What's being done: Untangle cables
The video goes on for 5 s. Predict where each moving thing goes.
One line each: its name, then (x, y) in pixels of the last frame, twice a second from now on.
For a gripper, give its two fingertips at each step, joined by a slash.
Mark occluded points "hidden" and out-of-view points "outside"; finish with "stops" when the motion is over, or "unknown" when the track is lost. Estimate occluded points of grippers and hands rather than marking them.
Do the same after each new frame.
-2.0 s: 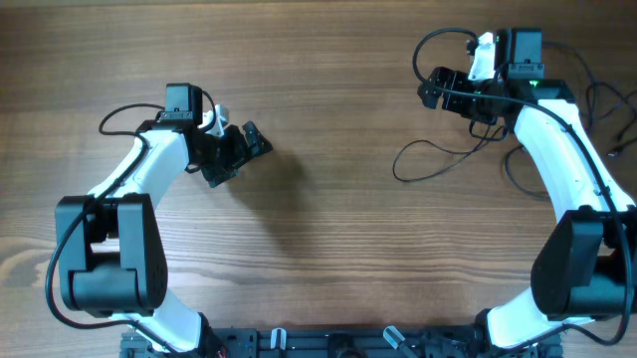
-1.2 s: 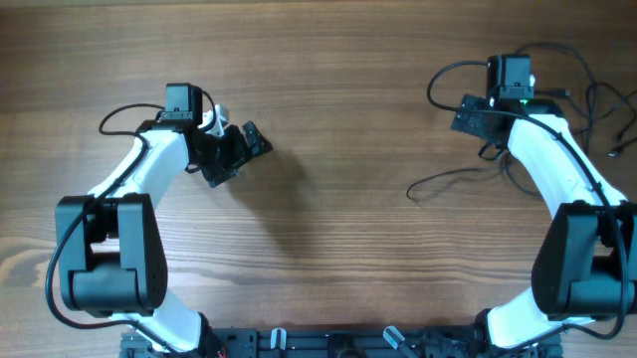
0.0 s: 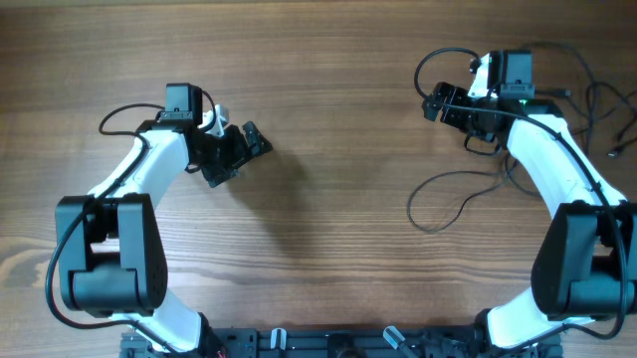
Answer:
robot's left gripper: (239, 170)/(271, 148) (239, 170)/(271, 148) (239, 170)/(271, 147) (226, 146)/(262, 127) (250, 112)/(290, 129) (227, 168)/(269, 181) (222, 194)/(264, 203) (217, 213)/(259, 217) (189, 198)/(236, 198) (159, 193)/(211, 187) (159, 193)/(211, 188)

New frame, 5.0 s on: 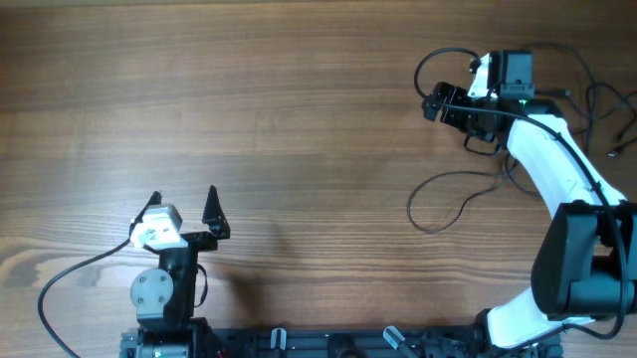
robot's right gripper: (424, 103)/(463, 119) (424, 103)/(463, 119) (424, 103)/(463, 119) (436, 80)/(478, 94) (485, 66)/(540, 71) (488, 94)/(544, 98) (506, 175)/(566, 181) (501, 212)/(556, 211) (491, 193)/(563, 171) (476, 181)/(545, 169) (457, 185)/(512, 180)

